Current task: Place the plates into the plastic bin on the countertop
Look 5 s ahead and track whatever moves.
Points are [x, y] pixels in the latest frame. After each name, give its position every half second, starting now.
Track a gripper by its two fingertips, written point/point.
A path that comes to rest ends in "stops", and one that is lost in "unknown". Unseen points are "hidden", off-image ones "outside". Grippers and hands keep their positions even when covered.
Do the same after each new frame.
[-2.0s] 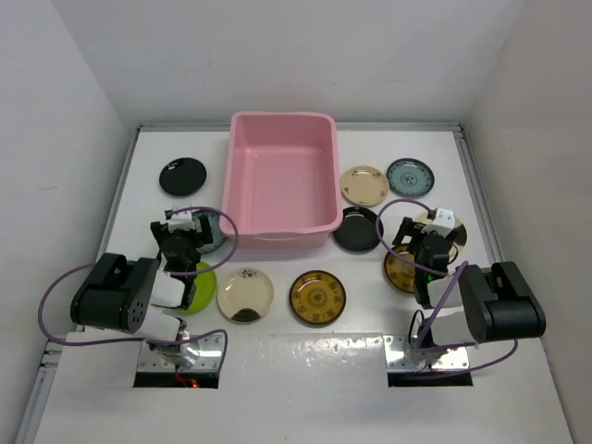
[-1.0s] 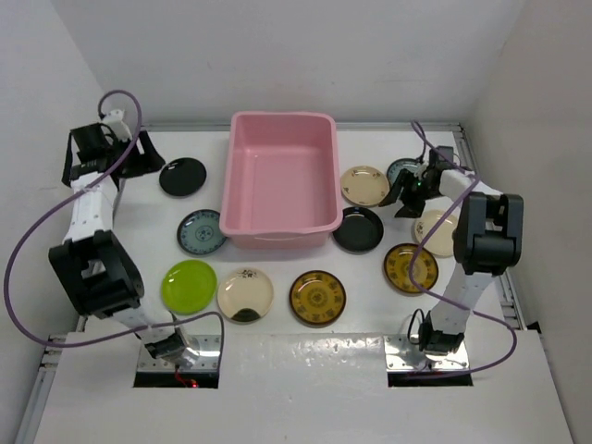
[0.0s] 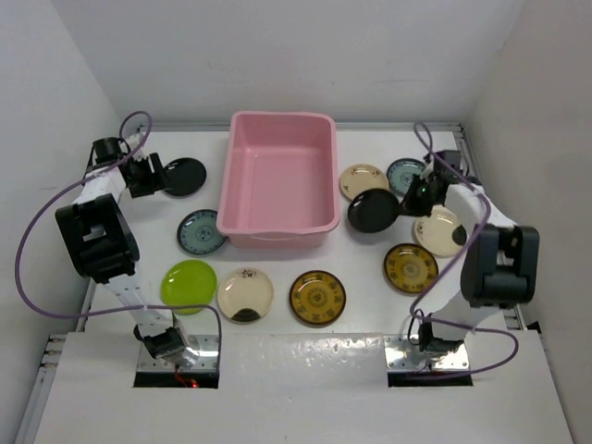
black plate: [374, 210] [307, 131] [272, 188] [274, 189] [274, 190] [274, 190] [273, 190] stops
black plate: [182, 177] [183, 176] [190, 175] [193, 175] [184, 161] [190, 109] [274, 149] [271, 176] [269, 191] stops
beige floral plate: [364, 184] [364, 184] [364, 184] [364, 184] [364, 184] [364, 184] [364, 184] [364, 184] [358, 177] [360, 123] [265, 178]
robot's left gripper: [154, 190]/[171, 185] [160, 190]/[173, 183] [170, 179]/[171, 178] [172, 177]/[172, 177] [164, 157]/[164, 157] [158, 100]/[158, 100] [261, 145]/[261, 145] [252, 163]/[263, 167] [251, 141]/[267, 148] [171, 136]/[189, 137] [178, 217]/[196, 217]
robot's right gripper: [396, 211]/[396, 211] [329, 129]/[329, 129] [289, 179]/[298, 180] [287, 159]/[305, 161] [313, 153]/[331, 157] [327, 150]/[343, 157] [378, 158]/[393, 169] [381, 180]/[393, 194] [380, 189]/[380, 189] [386, 137]/[386, 137] [282, 161]/[282, 161]

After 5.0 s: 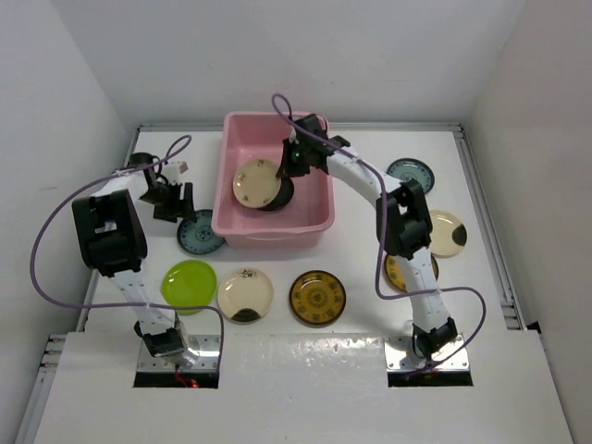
beige floral plate: [257, 183] [262, 187] [268, 191] stops
blue patterned plate: [202, 231] [192, 209] [182, 187] [195, 132] [236, 164] [265, 187] stops
blue patterned plate: [410, 178] [410, 178] [410, 178] [410, 178] [410, 178] [410, 178] [410, 178] [410, 178] [404, 173] [399, 166] [370, 142]
robot's left gripper: [178, 220]/[196, 220] [187, 229]/[189, 229] [166, 186]/[166, 186] [183, 116]/[183, 116] [253, 167]/[253, 167] [244, 155]/[265, 164] [243, 152]/[263, 162] [201, 128]/[225, 137] [167, 137]/[192, 142] [164, 150]/[188, 153] [164, 150]/[189, 153]
robot's right gripper: [281, 174]/[281, 174] [279, 181]/[301, 181] [287, 140]/[312, 139] [320, 150]/[345, 153] [356, 152]/[380, 161] [363, 151]/[385, 162] [402, 173]/[414, 188] [417, 185]/[427, 201] [419, 178]/[420, 180] [416, 178]/[416, 178] [411, 144]/[411, 144]

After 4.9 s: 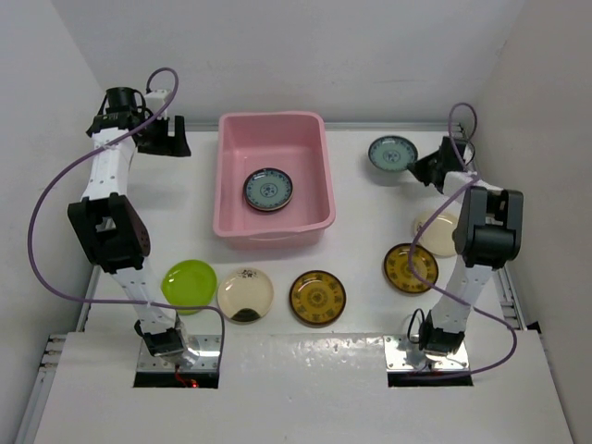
blue patterned plate: [392, 154] [306, 108] [270, 180] [268, 188] stops
lime green plate: [189, 286] [189, 286] [189, 286] [189, 286] [188, 283] [181, 256] [178, 237] [183, 236] [184, 209] [190, 132] [271, 168]
robot's left gripper: [164, 150]/[189, 153] [159, 171]/[182, 171] [154, 182]/[178, 185] [170, 250]/[185, 259] [176, 267]/[182, 271] [162, 244]/[162, 244] [159, 232]/[160, 231] [162, 230]/[166, 229] [167, 221]/[167, 221] [166, 101]/[166, 101] [254, 158]/[254, 158]
robot's right gripper: [411, 166]/[411, 166] [332, 114]/[332, 114] [289, 174]/[289, 174] [276, 170]/[296, 170] [289, 146]/[310, 145] [309, 143]/[331, 144] [326, 146]/[348, 149] [328, 149]/[350, 152] [334, 147]/[356, 151] [340, 145]/[361, 150] [364, 156]/[385, 164]

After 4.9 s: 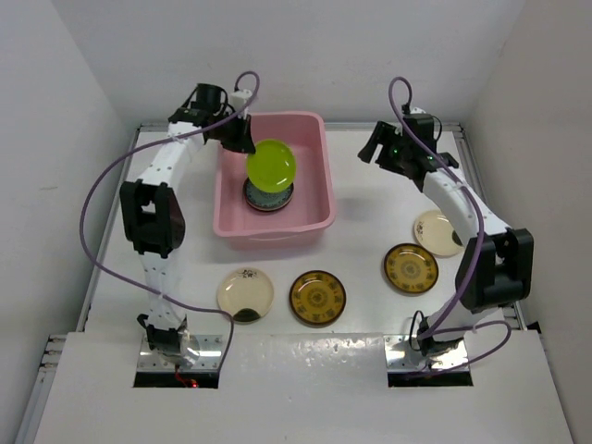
lime green plate: [271, 166] [269, 176] [267, 186] stops
yellow patterned plate with brown rim: [317, 298] [317, 298] [317, 298] [317, 298] [316, 300] [300, 263] [282, 221] [267, 186] stops
robot's left gripper: [253, 150]/[253, 150] [247, 163]/[260, 167] [245, 133]/[263, 145] [164, 167]/[190, 176] [141, 189]/[170, 193] [139, 190]/[166, 193] [135, 192]/[162, 194] stops
robot's right gripper: [361, 154]/[383, 162] [357, 175]/[380, 182] [345, 205]/[367, 207] [338, 290]/[354, 291] [339, 293]/[339, 293] [303, 186]/[303, 186] [286, 175]/[286, 175] [278, 175]/[298, 180] [279, 229]/[298, 220] [274, 289]/[285, 289] [269, 289]/[276, 291]

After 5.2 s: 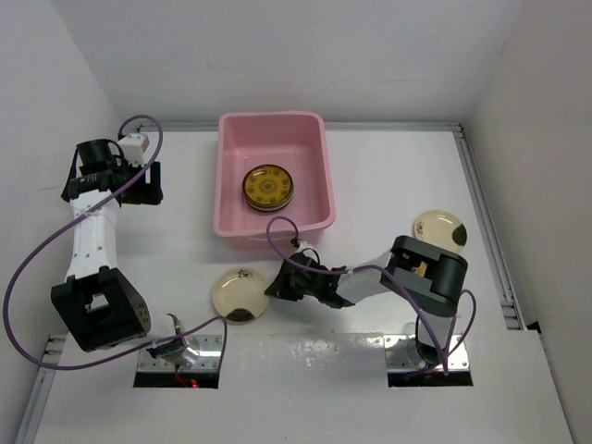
cream plate with dark patch: [240, 295] [224, 252] [271, 193] [275, 179] stops
yellow patterned plate with brown rim: [411, 268] [411, 268] [411, 268] [411, 268] [411, 268] [411, 268] [411, 268] [408, 265] [388, 236] [371, 153] [300, 137]
robot's left gripper: [134, 192]/[161, 195] [167, 185]/[187, 191] [200, 169]/[216, 174] [206, 153]/[222, 156] [209, 150]/[225, 153] [189, 142]/[209, 145] [181, 148]/[202, 151] [170, 157]/[191, 159] [155, 156]/[178, 158] [145, 159]/[168, 161] [141, 163]/[164, 164]
robot's right gripper: [269, 291]/[269, 291] [253, 235]/[253, 235] [298, 185]/[298, 185] [299, 177]/[299, 177] [292, 178]/[301, 183] [281, 153]/[306, 153] [428, 221]/[448, 240] [424, 275]/[432, 287] [405, 254]/[405, 254] [420, 148]/[420, 148] [296, 148]/[296, 148]

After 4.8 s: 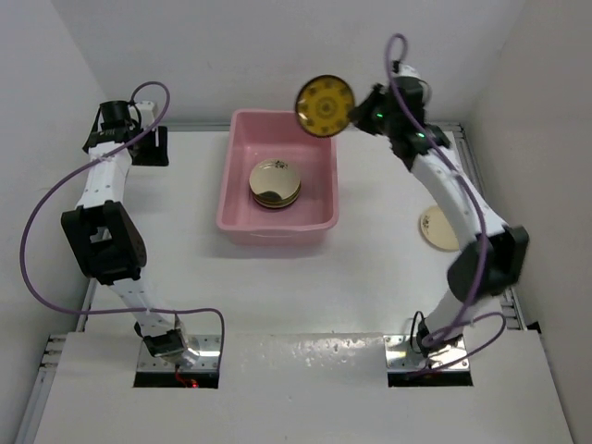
yellow patterned plate with brown rim: [325, 105] [271, 172] [275, 179] stops
cream plate with dark patch: [446, 228] [446, 228] [446, 228] [446, 228] [444, 223] [428, 205] [380, 155] [295, 158] [270, 174] [274, 174] [275, 176]
robot's left gripper: [143, 160]/[166, 161] [138, 165]/[161, 166] [139, 167]/[162, 167] [142, 171]/[164, 172] [143, 176]/[165, 176] [138, 184]/[159, 183] [143, 227]/[163, 225] [142, 226]/[162, 225] stops
robot's right gripper: [352, 114]/[352, 114] [293, 170]/[293, 170] [284, 168]/[306, 170] [433, 202]/[447, 217] [454, 233]/[459, 250] [442, 224]/[442, 224] [403, 165]/[403, 165] [305, 138]/[305, 138] [293, 175]/[293, 175] [297, 171]/[297, 171] [278, 165]/[305, 164]

